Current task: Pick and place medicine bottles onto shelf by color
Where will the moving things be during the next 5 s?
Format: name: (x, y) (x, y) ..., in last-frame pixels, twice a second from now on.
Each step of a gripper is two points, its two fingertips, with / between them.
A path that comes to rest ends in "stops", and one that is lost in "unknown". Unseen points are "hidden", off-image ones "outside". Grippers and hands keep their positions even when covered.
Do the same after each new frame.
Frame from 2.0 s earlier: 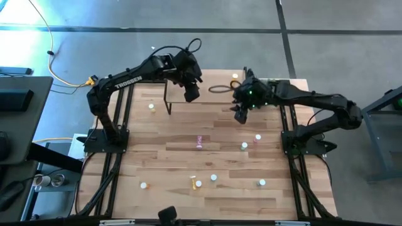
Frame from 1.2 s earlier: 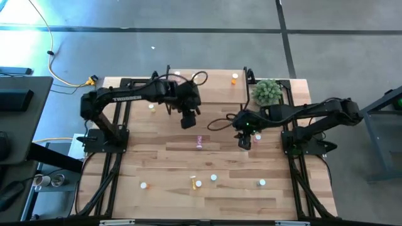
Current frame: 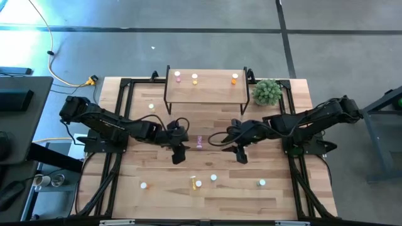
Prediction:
green medicine bottle: (214, 178) (214, 178) hidden hidden hidden hidden hidden (210, 130) (216, 89) (219, 72) (216, 76)
robot's left gripper: (188, 141)/(190, 147) (191, 147)/(192, 153) (190, 157)/(190, 163) (189, 159)/(190, 165) (189, 159)/(190, 165) (190, 157)/(190, 164) (190, 157)/(190, 164) (191, 153)/(191, 160) (191, 152)/(191, 159) (192, 138)/(192, 145) (193, 132)/(194, 139)
robot's right gripper: (222, 150)/(221, 143) (218, 153)/(217, 143) (217, 174)/(214, 164) (215, 185)/(210, 175) (215, 184)/(211, 175) (213, 181)/(212, 176) (212, 172)/(211, 167) (209, 129)/(209, 124) (215, 84)/(217, 80) (215, 75)/(218, 71) (215, 77)/(217, 74)

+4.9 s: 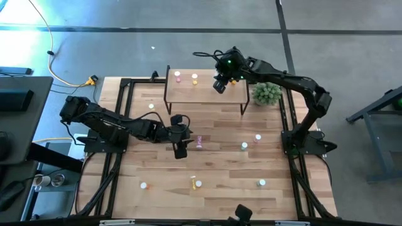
robot's left gripper: (192, 133)/(193, 140) (193, 130)/(194, 137) (192, 130)/(193, 137) (192, 130)/(193, 137) (192, 130)/(193, 137) (192, 130)/(192, 137) (188, 133)/(189, 140) (183, 141)/(184, 148) (168, 159)/(168, 166) (156, 174)/(155, 182) (144, 184)/(143, 193)
robot's right gripper: (215, 78)/(217, 74) (214, 79)/(217, 76) (214, 80)/(216, 77) (213, 81)/(217, 76) (211, 75)/(215, 69) (216, 85)/(219, 79) (222, 113)/(223, 106) (228, 125)/(231, 119) (227, 135)/(230, 129) (223, 140)/(226, 133) (222, 137)/(225, 131)

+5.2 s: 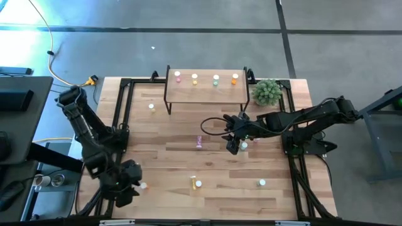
orange medicine bottle: (145, 186) (145, 186) (145, 186) (145, 186) (145, 186) (145, 185) (150, 183) (160, 177) (173, 164) (181, 152) (184, 142)
robot's left gripper: (140, 185)/(139, 194) (135, 185)/(136, 192) (139, 185)/(141, 193) (144, 184)/(146, 191) (146, 182)/(148, 189) (147, 184)/(148, 188) (149, 183)/(150, 187) (160, 176)/(161, 180) (176, 163)/(177, 167) (184, 147)/(185, 151) (186, 139)/(186, 142)
robot's right gripper: (222, 137)/(225, 131) (222, 137)/(225, 131) (221, 137)/(223, 131) (220, 137)/(223, 130) (220, 137)/(222, 130) (220, 137)/(222, 130) (216, 137)/(218, 131) (213, 141)/(213, 134) (210, 145)/(210, 135) (199, 145)/(198, 135) (189, 141)/(190, 132)

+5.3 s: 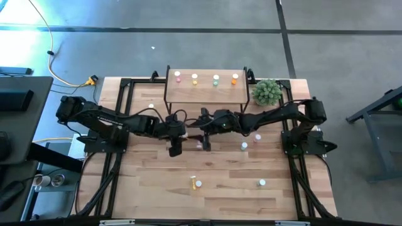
orange medicine bottle: (185, 136) (187, 134) (190, 133) (190, 133) (190, 133) (191, 133) (193, 128) (203, 116) (226, 97) (237, 88) (235, 88)
robot's left gripper: (186, 135)/(186, 139) (191, 133)/(191, 137) (193, 131)/(193, 135) (193, 131)/(194, 135) (193, 131)/(194, 135) (193, 130)/(194, 136) (192, 126)/(194, 135) stops
robot's right gripper: (187, 136)/(187, 127) (188, 135)/(188, 126) (188, 137)/(188, 128) (188, 135)/(188, 130) (188, 135)/(188, 130) (188, 135)/(188, 130) (190, 130)/(190, 125) (200, 116)/(201, 111) (223, 96)/(225, 91) (236, 85)/(239, 82) (230, 87)/(233, 84)

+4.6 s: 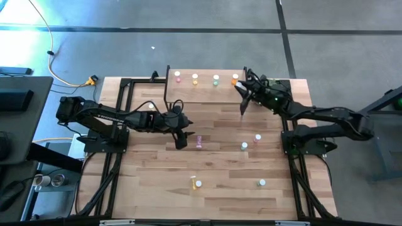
robot's right gripper: (234, 86)/(237, 82) (230, 87)/(233, 84) (231, 88)/(233, 85) (231, 88)/(234, 85) (231, 89)/(234, 85) (231, 89)/(235, 84) (231, 87)/(235, 82) (235, 86)/(239, 81) (237, 103)/(240, 98) (241, 130)/(243, 125) (247, 145)/(249, 140)

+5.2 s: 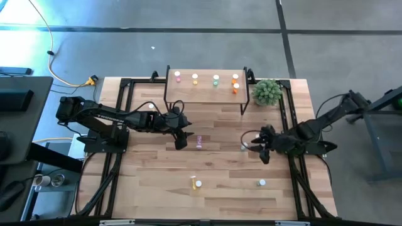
green medicine bottle: (244, 146) (244, 146) (244, 146) (244, 146) (244, 146) (243, 145) (239, 147) (232, 144) (220, 136) (214, 121) (214, 110)
robot's right gripper: (249, 148)/(251, 142) (249, 155)/(252, 150) (245, 157)/(248, 152) (244, 153)/(247, 149) (242, 150)/(246, 146) (240, 146)/(243, 143) (239, 147)/(241, 145) (226, 151)/(228, 149) (214, 142)/(216, 139) (210, 122)/(213, 119) (210, 102)/(213, 100)

